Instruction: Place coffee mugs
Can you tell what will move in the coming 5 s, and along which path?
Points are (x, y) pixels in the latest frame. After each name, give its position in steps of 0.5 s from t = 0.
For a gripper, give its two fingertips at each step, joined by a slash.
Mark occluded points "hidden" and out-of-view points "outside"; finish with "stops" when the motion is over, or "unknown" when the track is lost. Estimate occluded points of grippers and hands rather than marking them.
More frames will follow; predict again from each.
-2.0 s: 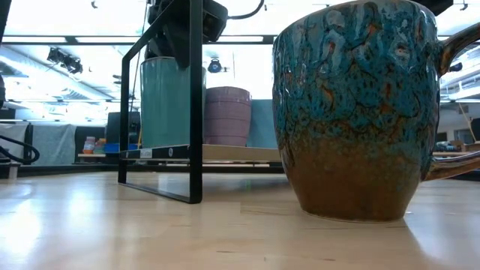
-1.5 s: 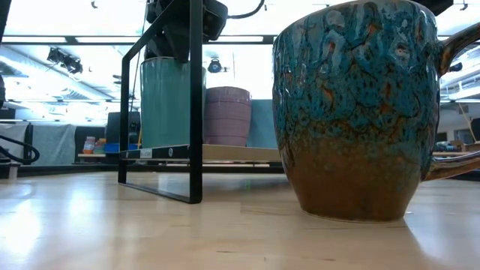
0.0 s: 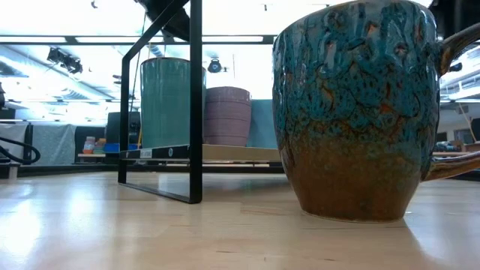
robot's right gripper: (468, 36)/(456, 50) outside outside outside (453, 67)/(448, 69) (353, 75)/(351, 77) (332, 84)/(330, 85) (331, 90)/(330, 91) (328, 93)/(326, 95) (319, 92)/(316, 95) (316, 91)/(314, 95)

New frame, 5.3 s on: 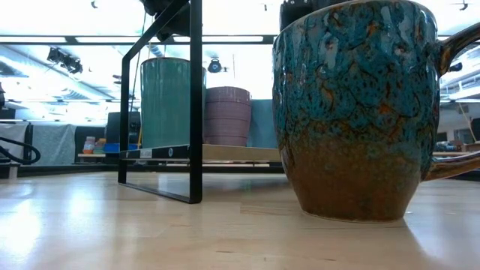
blue and brown glazed mug: (361, 110) (361, 110) (361, 110) (361, 110) (361, 110) (354, 92) (341, 62) (287, 80) (280, 100) (280, 101) (278, 104)
robot's left gripper: (201, 36)/(201, 27) (199, 38)/(199, 28) (194, 39)/(195, 30) (186, 50)/(186, 41) (176, 57)/(176, 49) (175, 55)/(174, 47) (174, 55)/(174, 46) (169, 49)/(167, 39) (158, 40)/(155, 30) stops
robot's right gripper: (314, 89)/(311, 92) (314, 33)/(302, 45) outside outside outside/(344, 18) (400, 40)/(389, 47) (365, 2)/(358, 7) (298, 42)/(295, 44) (286, 68)/(284, 70) (284, 70)/(282, 72) (281, 75)/(279, 77)

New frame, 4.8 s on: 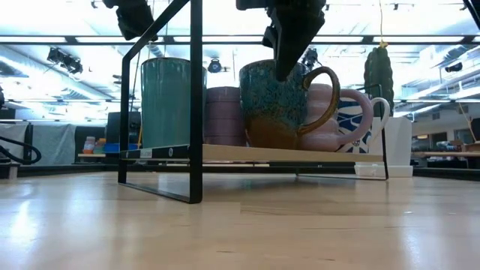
green and white mug: hidden hidden hidden hidden hidden hidden hidden hidden (44, 77) (149, 29) (215, 12)
robot's left gripper: (157, 38)/(155, 27) (158, 38)/(156, 27) (156, 21)/(152, 6) outside outside outside outside outside outside outside outside
robot's right gripper: (281, 74)/(279, 76) (284, 73)/(281, 78) (292, 28)/(286, 39) outside outside/(320, 1) (316, 5)/(307, 10) (316, 4)/(307, 10) (315, 4)/(307, 9) (329, 11)/(320, 16) outside outside

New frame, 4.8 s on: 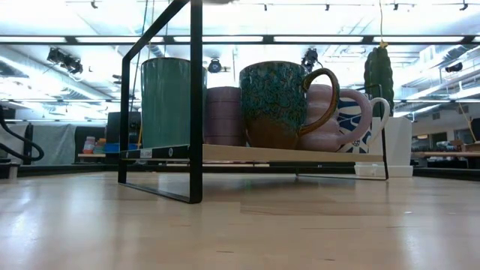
green and white mug: (212, 0) (218, 31) (224, 62) (223, 86) (223, 94) (227, 94) (231, 94) (235, 93) stops
robot's left gripper: outside outside outside (233, 36)/(234, 35) (242, 55)/(243, 54) (250, 55)/(255, 50) (255, 46)/(267, 31) (252, 29)/(260, 13) (228, 17)/(229, 8) (240, 3)/outside (224, 4)/outside

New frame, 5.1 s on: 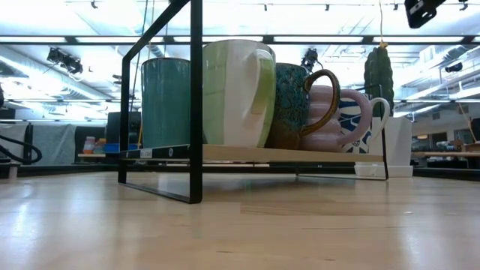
robot's left gripper: outside (187, 14)/(186, 6) (162, 27)/(160, 20) (147, 61)/(147, 55) (139, 65)/(139, 59) stops
robot's right gripper: outside outside (386, 17)/(386, 17) (378, 34)/(378, 34) (369, 54)/(369, 55) stops

